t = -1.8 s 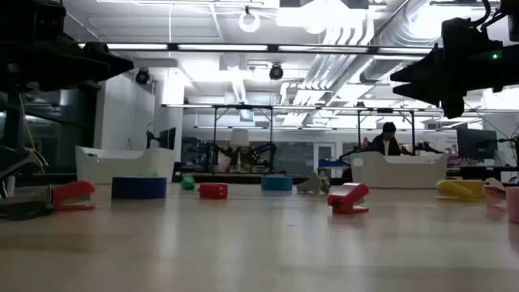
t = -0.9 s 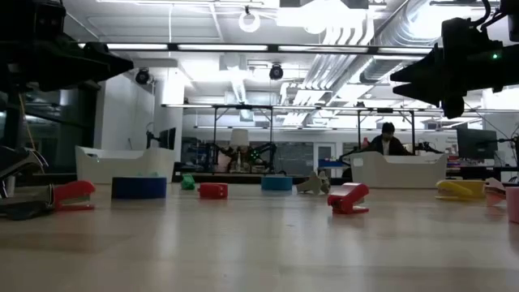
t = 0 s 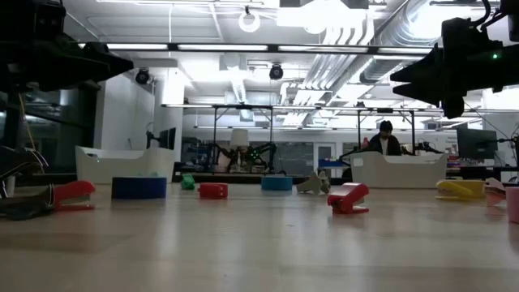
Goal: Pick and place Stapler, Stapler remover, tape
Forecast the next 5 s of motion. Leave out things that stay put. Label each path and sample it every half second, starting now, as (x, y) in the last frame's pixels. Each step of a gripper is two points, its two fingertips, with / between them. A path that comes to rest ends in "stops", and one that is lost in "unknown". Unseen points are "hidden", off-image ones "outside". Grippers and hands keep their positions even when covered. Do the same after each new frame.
robot's right gripper: (390, 80)/(393, 91) (390, 80)/(393, 91) (390, 80)/(393, 91) (390, 80)/(393, 91) (390, 78)/(392, 89) (390, 77)/(391, 88) (390, 58)/(390, 67) (393, 57)/(397, 62) (418, 94)/(423, 97) (429, 134)/(437, 132) (445, 161)/(456, 157)

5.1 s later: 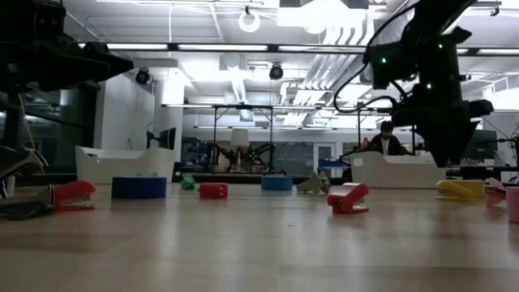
yellow tape roll: (466, 189) (466, 189) (466, 189) (458, 186) (421, 168) (363, 128) (320, 88) (299, 48) (278, 27) (257, 20) (223, 20)
robot's left gripper: (131, 65)/(107, 69) (131, 65)/(107, 69) (131, 65)/(107, 69) (131, 65)/(107, 69) (131, 65)/(107, 69) (131, 65)/(107, 70) (135, 55)/(117, 66) (134, 54)/(115, 62) (139, 60)/(125, 63) (141, 53)/(135, 54) (149, 43)/(144, 38)
robot's right gripper: (447, 168)/(459, 164) (448, 182)/(462, 180) (446, 196)/(456, 195) (449, 197)/(451, 197) (406, 174)/(408, 174) (354, 131)/(355, 133) (303, 74)/(302, 76) (288, 30)/(287, 33) (286, 25)/(285, 27) (255, 16)/(253, 19) outside

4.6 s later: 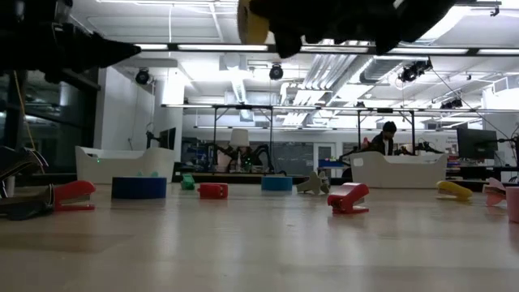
yellow tape roll: (253, 19) (215, 20) (177, 22) (178, 34) (178, 36) (177, 44) (118, 43) (60, 34) hidden hidden hidden
robot's left gripper: (141, 48)/(134, 48) (152, 43)/(147, 38) (178, 34)/(171, 29) (190, 41)/(187, 38) (189, 40)/(188, 40) (188, 45)/(187, 45) (143, 40)/(139, 39) (49, 57)/(42, 52) outside outside outside
robot's right gripper: (249, 6)/(247, 9) outside (170, 13)/(170, 15) (170, 22)/(170, 24) (170, 28)/(170, 32) (194, 32)/(198, 44) (246, 64)/(247, 74) (256, 87)/(260, 90) (259, 90)/(263, 92) (264, 94)/(266, 95) (265, 95)/(267, 96)

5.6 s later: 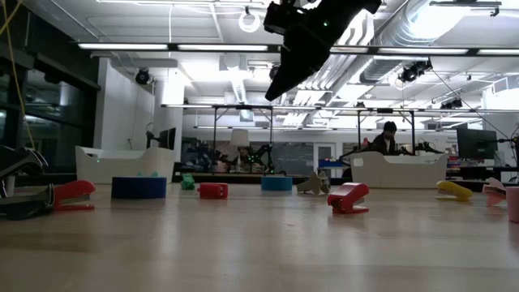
purple tape roll: (319, 184) (319, 184) (319, 184) (319, 184) (319, 184) (319, 184) (319, 184) (319, 184) (313, 170) (301, 146) (292, 108)
robot's left gripper: outside outside (96, 51)/(62, 48) (138, 110)/(115, 116) (142, 110)/(120, 116) (141, 109)/(119, 115) (167, 90)/(151, 92) (190, 78)/(181, 74) (199, 70)/(194, 67) (199, 72)/(195, 72) (196, 84)/(194, 84)
robot's right gripper: (269, 98)/(270, 99) (270, 99)/(270, 99) (304, 116)/(300, 113) (338, 118)/(335, 113) (323, 130)/(321, 129) (324, 171)/(320, 169) (324, 180)/(321, 178) (325, 182)/(323, 182) (326, 188)/(325, 187) (306, 158)/(306, 158) (289, 107)/(288, 108)

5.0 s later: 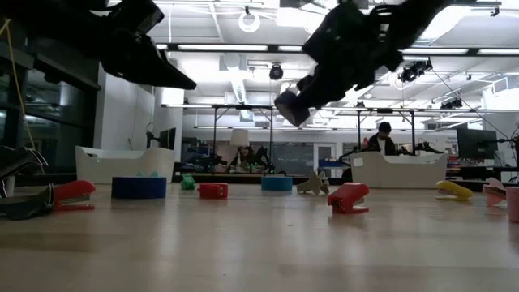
purple tape roll: (292, 108) (285, 56) (284, 18) (284, 20) (283, 22) (283, 24) (281, 22) (267, 23) (259, 27) (259, 30) (236, 45)
robot's left gripper: (196, 84)/(194, 84) (199, 72)/(197, 71) (207, 30)/(204, 25) (220, 26)/(220, 20) (243, 25)/(245, 17) (254, 25)/(257, 18) (254, 25)/(257, 18) (254, 28)/(257, 22) (254, 28)/(256, 26) (255, 31)/(256, 31) (244, 47)/(244, 47)
robot's right gripper: (289, 107)/(288, 108) (289, 42)/(286, 44) (289, 4)/(287, 5) (287, 7)/(285, 9) (285, 12)/(283, 14) (282, 19)/(280, 20) (279, 14)/(277, 15) (258, 20)/(257, 22) (256, 17)/(255, 18) (257, 14)/(253, 20) (272, 32)/(268, 42)

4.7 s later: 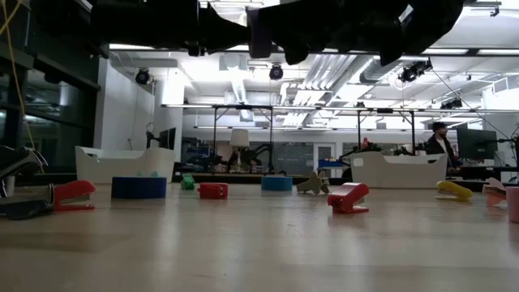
purple tape roll: (259, 32) (220, 54) hidden hidden hidden hidden hidden hidden hidden hidden hidden
robot's left gripper: (255, 35)/(256, 34) (220, 55)/(219, 55) (115, 49)/(110, 46) outside outside outside outside outside (74, 3)/(62, 4) (191, 23)/(185, 26) (253, 31)/(249, 34)
robot's right gripper: (259, 15)/(253, 24) (283, 47)/(280, 55) (293, 69)/(290, 75) (303, 89)/(300, 92) (311, 90)/(308, 94) (311, 91)/(308, 94) (311, 91)/(308, 94) (321, 95)/(317, 100) (382, 91)/(372, 103) (461, 67)/(443, 85) outside

